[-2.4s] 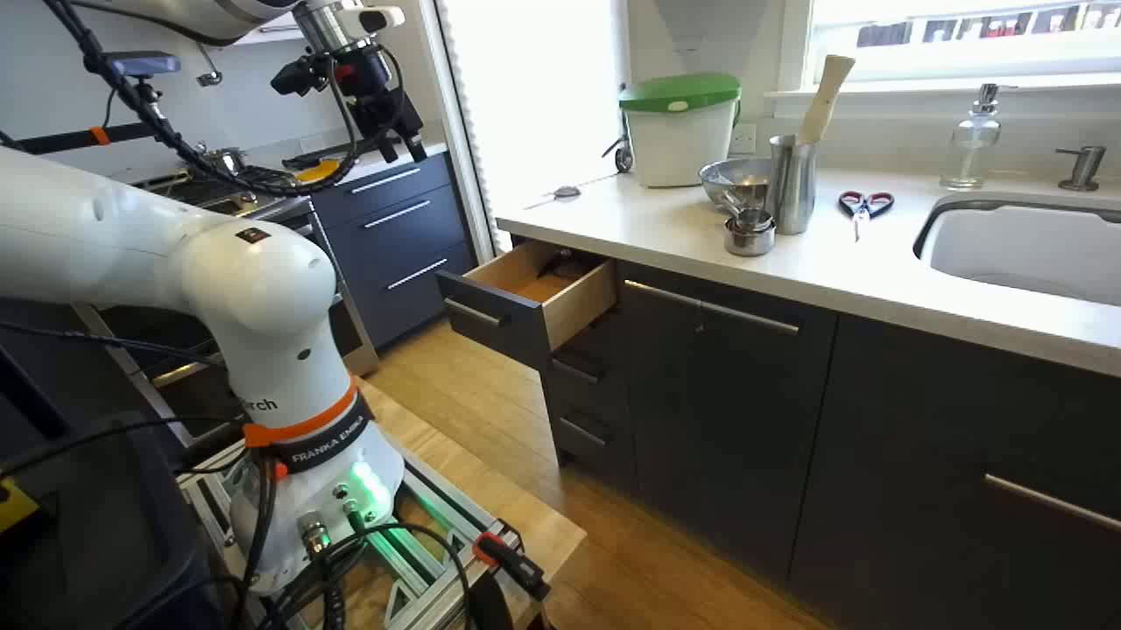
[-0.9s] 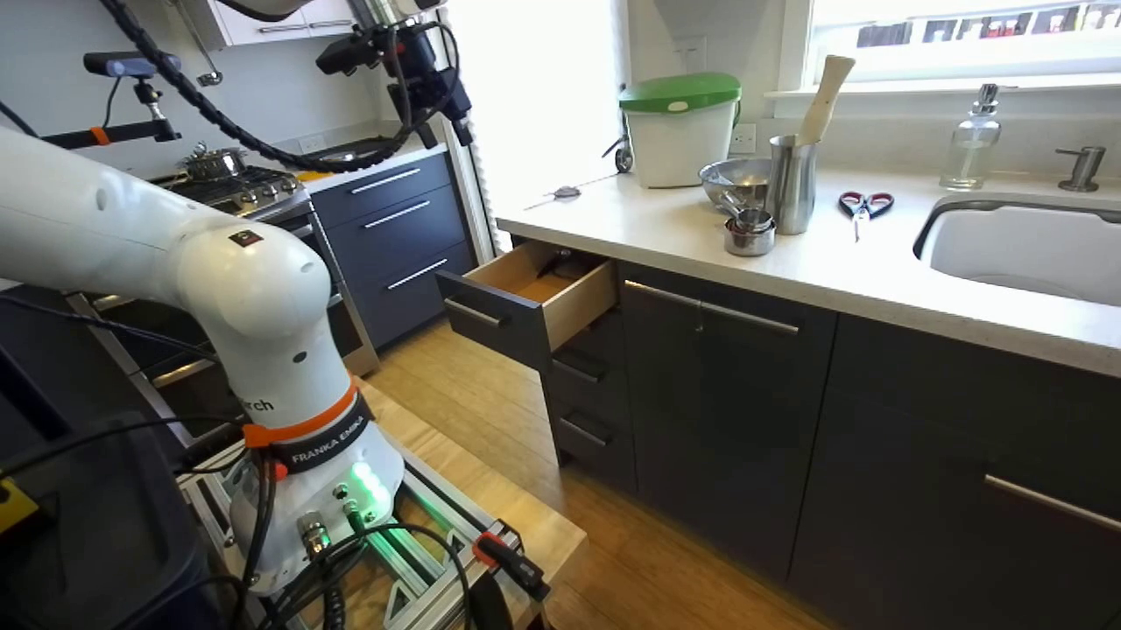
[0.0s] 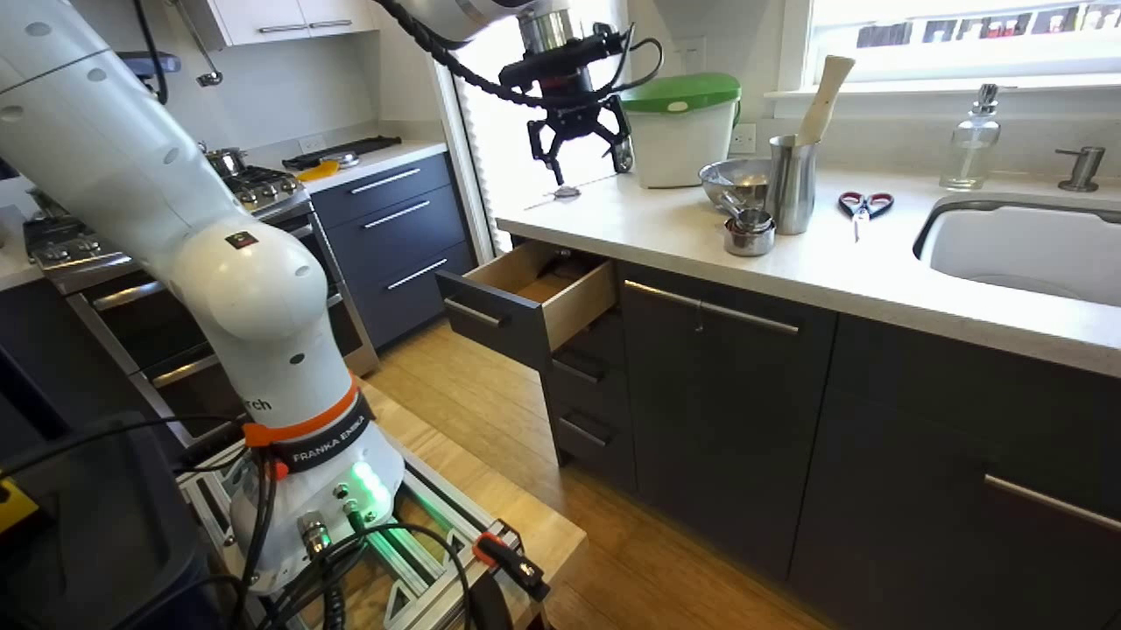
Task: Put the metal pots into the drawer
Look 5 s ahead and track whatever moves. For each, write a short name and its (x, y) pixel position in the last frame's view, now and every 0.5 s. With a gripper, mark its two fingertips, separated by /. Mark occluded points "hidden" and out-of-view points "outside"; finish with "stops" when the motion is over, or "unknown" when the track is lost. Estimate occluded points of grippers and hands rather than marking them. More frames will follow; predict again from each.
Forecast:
gripper: (617, 170)/(564, 184) (630, 178)/(578, 191) (633, 176)/(580, 189) (656, 195)/(605, 201) (691, 207)/(640, 213) (706, 218)/(655, 223) (717, 226)/(667, 231) (722, 223)/(672, 229) (725, 224)/(675, 230) (729, 223)/(680, 229) (737, 222)/(687, 227)

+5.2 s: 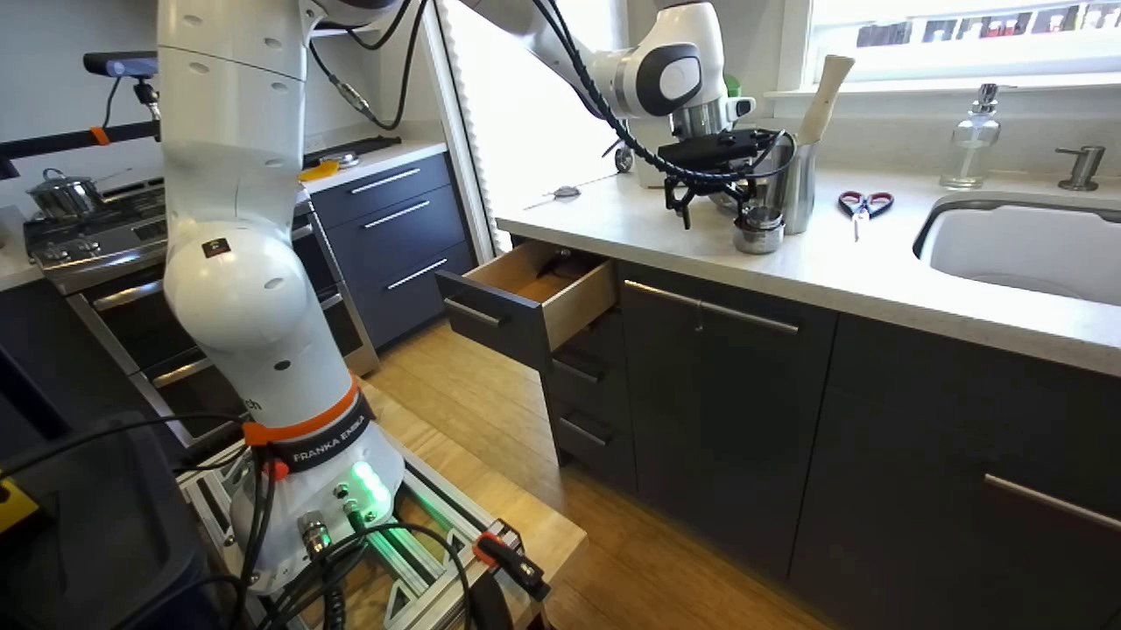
gripper: (740, 221)/(690, 228) (740, 222)/(691, 229) (738, 223)/(689, 230) (732, 224)/(701, 228) (730, 224)/(705, 228) (727, 225)/(713, 227) (732, 225)/(715, 227) (741, 225)/(728, 228) (746, 224)/(744, 225) (746, 224)/(744, 225) (721, 220)/(719, 221)

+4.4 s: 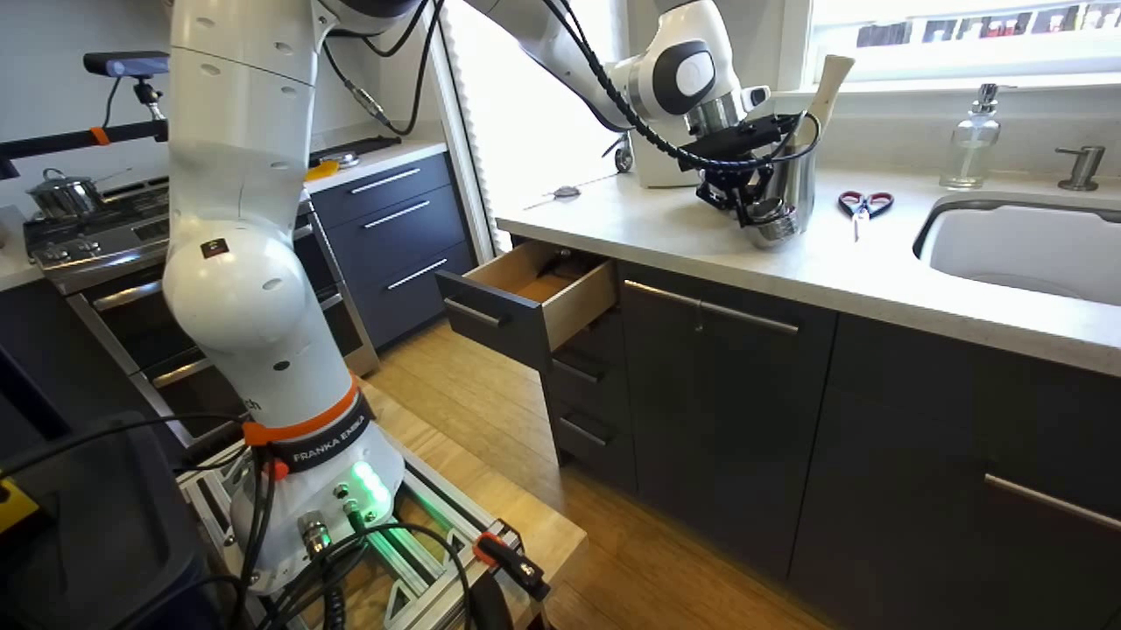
nested metal measuring cups: (769, 222) (746, 224) (719, 226) (712, 227) (709, 226) (704, 222) (701, 219) (703, 215) (707, 218) stops
gripper: (748, 224)/(746, 225) (727, 221)/(725, 222) (699, 216)/(697, 216) (689, 220)/(687, 221) (688, 222)/(686, 223) (682, 216)/(680, 217) (680, 216)/(679, 216) (682, 207)/(681, 207) (686, 217)/(685, 218) stops

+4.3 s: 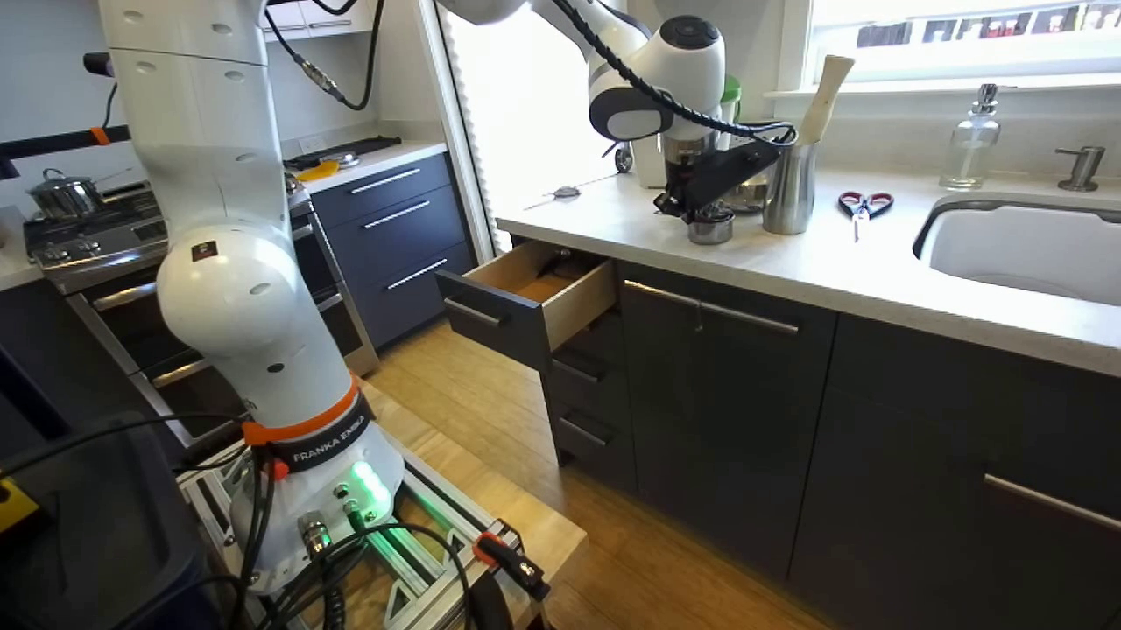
nested metal measuring cups: (709, 222) (710, 222) (711, 222) (711, 222) (713, 222) (713, 222) (713, 222) (713, 221) (711, 217) (707, 212) (693, 202)

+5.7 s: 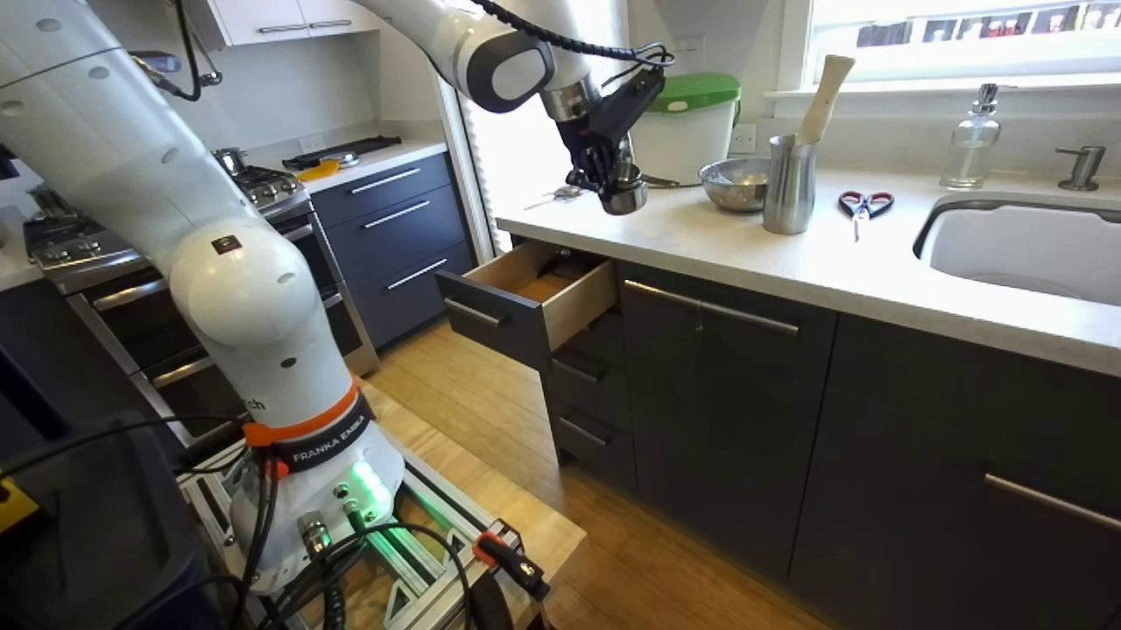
nested metal measuring cups: (622, 191) (576, 192) (576, 194) (569, 199) (549, 215) (534, 235) (521, 253) (525, 264) (537, 270) (550, 267) (557, 265)
gripper: (607, 199)/(606, 200) (560, 200)/(559, 201) (562, 202)/(562, 203) (561, 203)/(560, 204) (534, 226)/(533, 227) (518, 247)/(517, 248) (508, 262)/(507, 263) (506, 270)/(505, 271) (526, 282)/(526, 282) (546, 280)/(546, 281) (551, 279)/(550, 280)

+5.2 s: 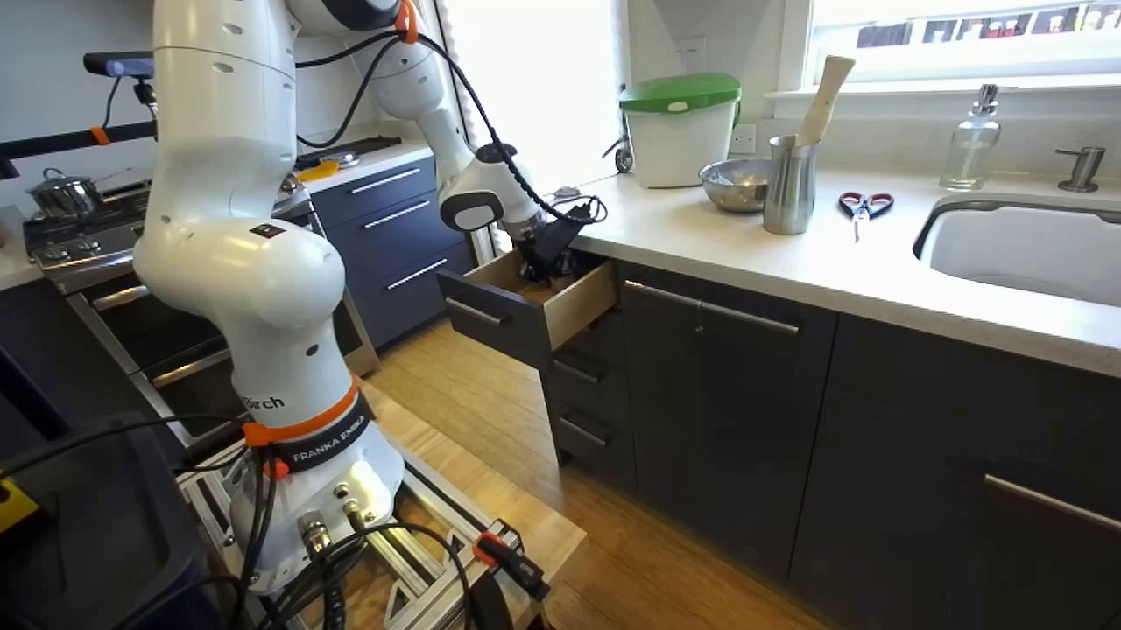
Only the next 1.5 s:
gripper: (553, 277)/(547, 284) (560, 272)/(544, 294) (560, 253)/(543, 282) (552, 236)/(533, 267)

